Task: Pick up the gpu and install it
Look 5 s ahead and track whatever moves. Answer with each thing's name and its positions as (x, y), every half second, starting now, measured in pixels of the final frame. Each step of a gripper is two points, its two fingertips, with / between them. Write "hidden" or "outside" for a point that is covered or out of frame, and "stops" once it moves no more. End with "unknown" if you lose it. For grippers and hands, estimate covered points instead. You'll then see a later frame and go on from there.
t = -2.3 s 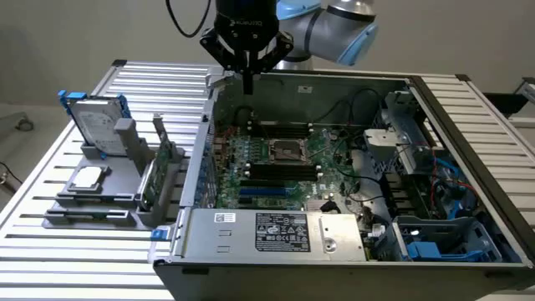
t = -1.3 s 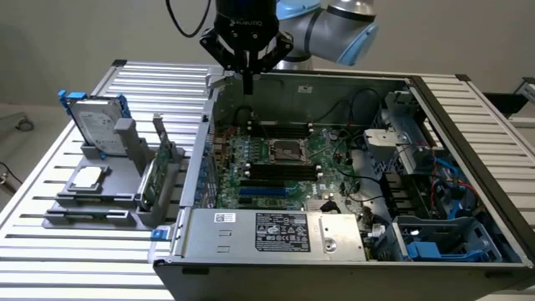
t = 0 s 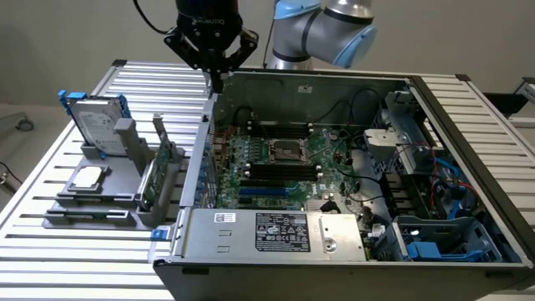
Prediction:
gripper: (217, 90)/(217, 90) (203, 90)/(202, 89) (188, 89)/(188, 89) (174, 89)/(174, 89) (160, 90)/(159, 90) (146, 90)/(146, 90) (137, 91)/(137, 91) (133, 92)/(133, 92) (133, 92)/(133, 92) (133, 92)/(133, 92) (137, 92)/(128, 92)

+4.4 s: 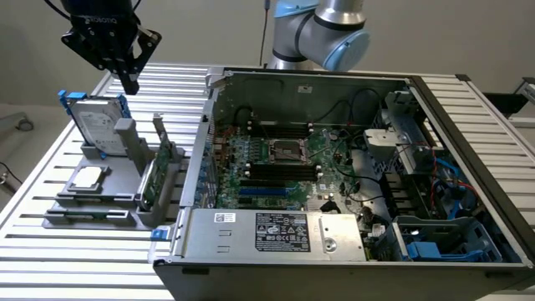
gripper: (133, 92)/(133, 92) (137, 92)/(128, 92) (140, 95)/(127, 94) (141, 101)/(128, 100) (142, 107)/(129, 106) (143, 113)/(129, 113) (145, 120)/(128, 119) (145, 127)/(128, 127) (146, 134)/(128, 134) (146, 140)/(129, 140) (147, 145)/(130, 144)

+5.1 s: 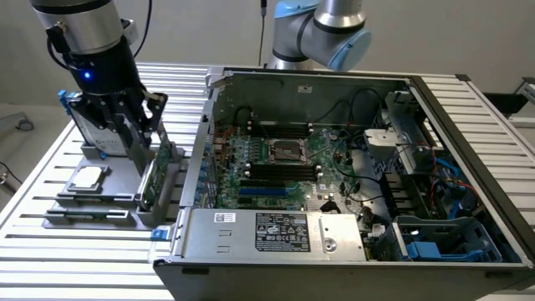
gripper: (148, 145)/(131, 145) (149, 150)/(133, 150) (151, 153)/(134, 153) (152, 157)/(136, 157) (153, 160)/(137, 160) (155, 163)/(139, 164) (156, 166)/(140, 166) (157, 167)/(141, 167) stops

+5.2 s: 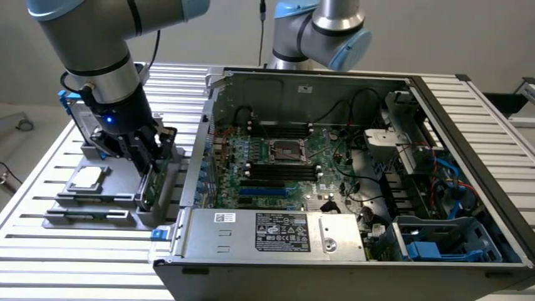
green graphics card: (155, 172) (155, 172) (155, 172) (155, 172) (155, 172) (156, 172) (156, 172) (156, 171) (155, 169) (153, 165) (150, 160)
gripper: (158, 169)/(143, 169) (157, 169)/(145, 169) (156, 169)/(146, 169) (155, 169)/(146, 169) (155, 169)/(146, 169) (156, 169)/(147, 169) (156, 169)/(147, 169) (156, 166)/(147, 166) (155, 162)/(146, 162) (153, 157)/(144, 157) (152, 152)/(143, 152)

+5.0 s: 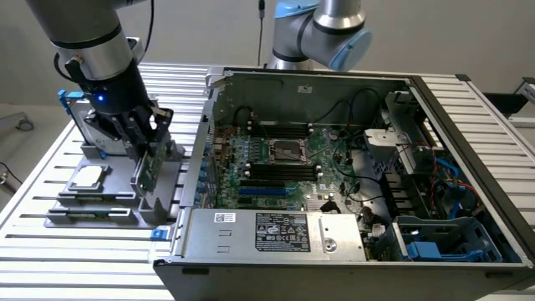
green graphics card: (150, 160) (147, 154) (144, 146) (140, 137) (139, 128) (148, 118) (159, 110) (171, 105) (184, 101) (199, 102) (214, 104)
gripper: (152, 152)/(143, 152) (149, 144)/(140, 144) (146, 135)/(136, 135) (143, 125)/(133, 125) (142, 115)/(132, 114) (150, 103)/(139, 103) (160, 93)/(149, 92) (173, 86)/(161, 86) (187, 84)/(176, 84) (203, 84)/(191, 84) (218, 85)/(207, 84)

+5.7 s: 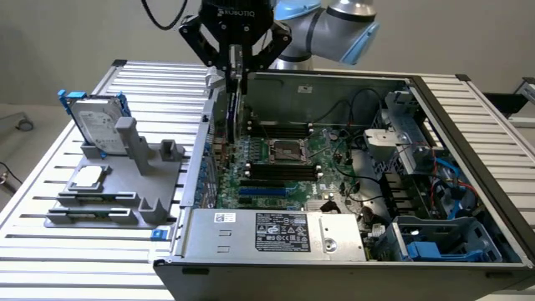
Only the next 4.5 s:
green graphics card: (235, 106) (248, 110) (261, 113) (274, 116) (287, 120) stops
gripper: (240, 89)/(229, 89) (256, 94)/(245, 93) (271, 98)/(260, 98) (286, 103)/(275, 102) stops

